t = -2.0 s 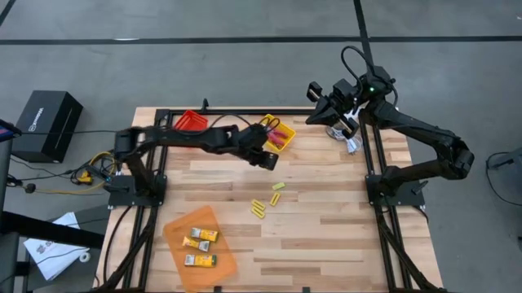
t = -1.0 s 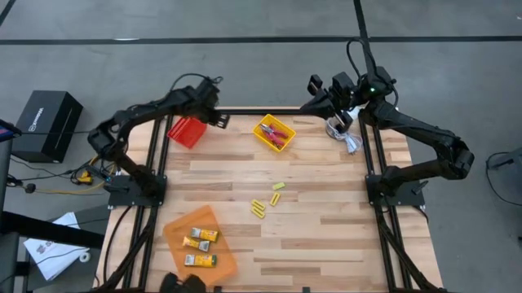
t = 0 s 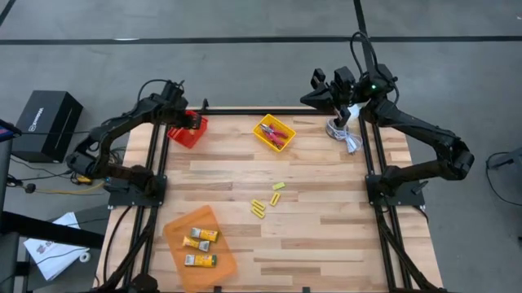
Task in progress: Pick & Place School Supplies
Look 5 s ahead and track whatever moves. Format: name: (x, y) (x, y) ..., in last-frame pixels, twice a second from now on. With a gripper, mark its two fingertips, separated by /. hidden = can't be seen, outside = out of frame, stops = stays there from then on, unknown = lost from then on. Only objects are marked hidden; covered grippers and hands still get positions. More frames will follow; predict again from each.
robot's left gripper: (191, 125)/(194, 125) (195, 122)/(199, 122) (231, 91)/(232, 92) (251, 120)/(250, 122) (268, 173)/(268, 175) (269, 206)/(269, 206) (259, 210)/(259, 210) (252, 209)/(252, 209) (258, 211)/(258, 211) (259, 215)/(259, 215) (258, 220)/(258, 220)
robot's right gripper: (301, 99)/(301, 99) (301, 99)/(301, 99) (302, 92)/(302, 92) (298, 88)/(298, 88) (294, 100)/(294, 100) (295, 107)/(295, 107) (295, 108)/(295, 108) (293, 105)/(293, 105) stops

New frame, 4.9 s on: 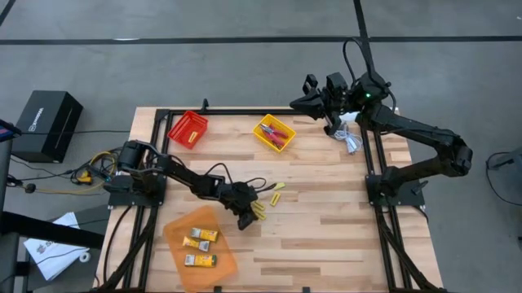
robot's left gripper: (258, 220)/(258, 220) (260, 214)/(260, 214) (259, 215)/(259, 215) (258, 219)/(258, 219) (256, 221)/(256, 221) (256, 220)/(256, 220) (254, 224)/(254, 224) (254, 207)/(254, 207) (255, 192)/(255, 192) (255, 160)/(255, 160) (249, 153)/(249, 153)
robot's right gripper: (290, 104)/(290, 104) (290, 104)/(290, 104) (290, 104)/(290, 104) (290, 105)/(290, 105) (289, 106)/(289, 106) (289, 107)/(289, 107) (289, 108)/(289, 108) (289, 108)/(289, 108) (283, 120)/(283, 120) (282, 178)/(282, 178) (292, 180)/(292, 180)

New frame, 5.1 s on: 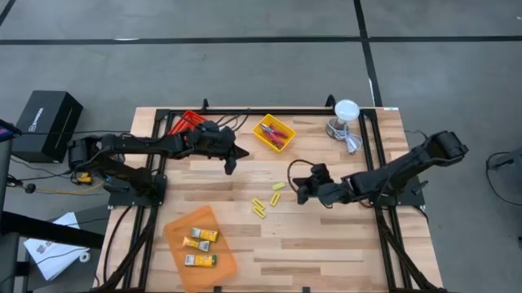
robot's right gripper: (293, 180)/(293, 180) (275, 202)/(275, 202) (270, 203)/(270, 203) (270, 197)/(270, 197) (271, 197)/(271, 197) (279, 192)/(279, 192) (275, 195)/(275, 195) (274, 199)/(274, 199) (279, 200)/(279, 200) (281, 202)/(281, 202) (290, 225)/(290, 225)

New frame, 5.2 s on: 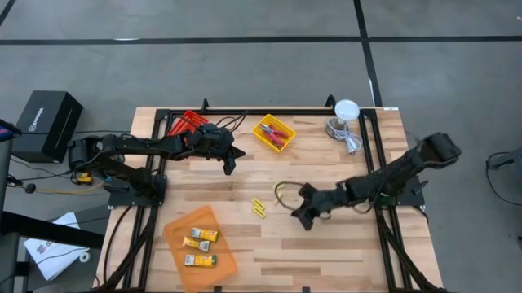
yellow clip: (278, 198) (278, 198) (278, 198) (278, 198) (279, 198) (278, 198) (270, 195) (259, 174) (247, 149) (237, 132) (236, 130)
robot's left gripper: (245, 154)/(245, 154) (243, 157)/(243, 157) (243, 157)/(243, 157) (243, 157)/(243, 157) (243, 157)/(243, 157) (243, 157)/(243, 157) (243, 156)/(243, 156) (249, 143)/(249, 143) (235, 127)/(235, 127) (225, 117)/(225, 117) (224, 122)/(224, 125)
robot's right gripper: (291, 214)/(291, 214) (295, 190)/(294, 183) (284, 196)/(280, 190) (281, 202)/(275, 195) (280, 203)/(274, 197) (279, 204)/(275, 200) (274, 202)/(273, 201) (247, 167)/(246, 166) (247, 151)/(247, 151) (235, 134)/(235, 133) (235, 130)/(235, 129)

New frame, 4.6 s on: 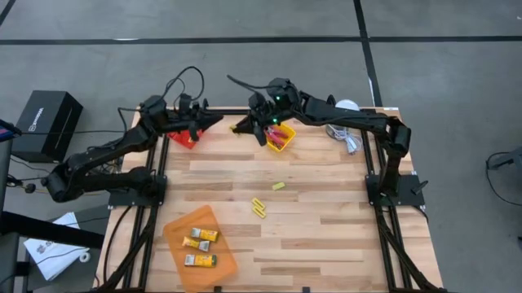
yellow clip: (235, 130) (236, 130) (231, 110) (228, 107) (227, 107) (227, 106) (227, 105) (229, 103) (231, 105) (215, 111) (199, 118)
robot's left gripper: (223, 117)/(223, 118) (225, 122)/(224, 125) (223, 114)/(223, 117) (224, 109)/(223, 112) (234, 110)/(233, 114) (238, 109)/(238, 112) (232, 105)/(230, 108) (232, 104)/(232, 105) (233, 105)/(233, 106) (220, 119)/(220, 119) (191, 124)/(192, 124)
robot's right gripper: (233, 131)/(233, 130) (234, 130)/(234, 129) (231, 111)/(231, 110) (227, 105)/(227, 105) (226, 105)/(226, 104) (226, 104)/(226, 104) (226, 105)/(226, 104) (227, 104)/(227, 103) (229, 99)/(229, 93) (238, 84)/(238, 78) (238, 86)/(237, 79)

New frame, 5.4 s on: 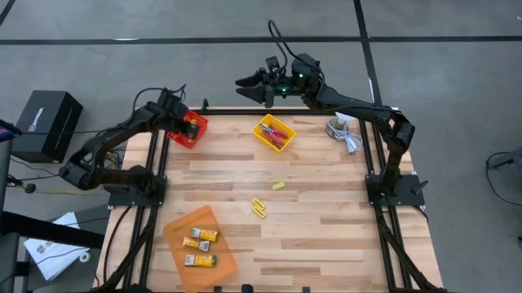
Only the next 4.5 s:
yellow clip: (193, 125) (193, 128) hidden hidden hidden hidden (197, 137) stops
robot's left gripper: (192, 129)/(193, 130) (191, 133)/(191, 133) (189, 133)/(192, 135) (200, 127)/(206, 130) (214, 115)/(215, 117) (247, 191)/(247, 196) (259, 202)/(260, 206) (261, 193)/(261, 193) (260, 199)/(260, 199) (259, 201)/(259, 201)
robot's right gripper: (237, 89)/(236, 82) (237, 92)/(235, 85) (237, 93)/(235, 86) (242, 91)/(239, 83) (269, 106)/(266, 96) (287, 133)/(283, 120) stops

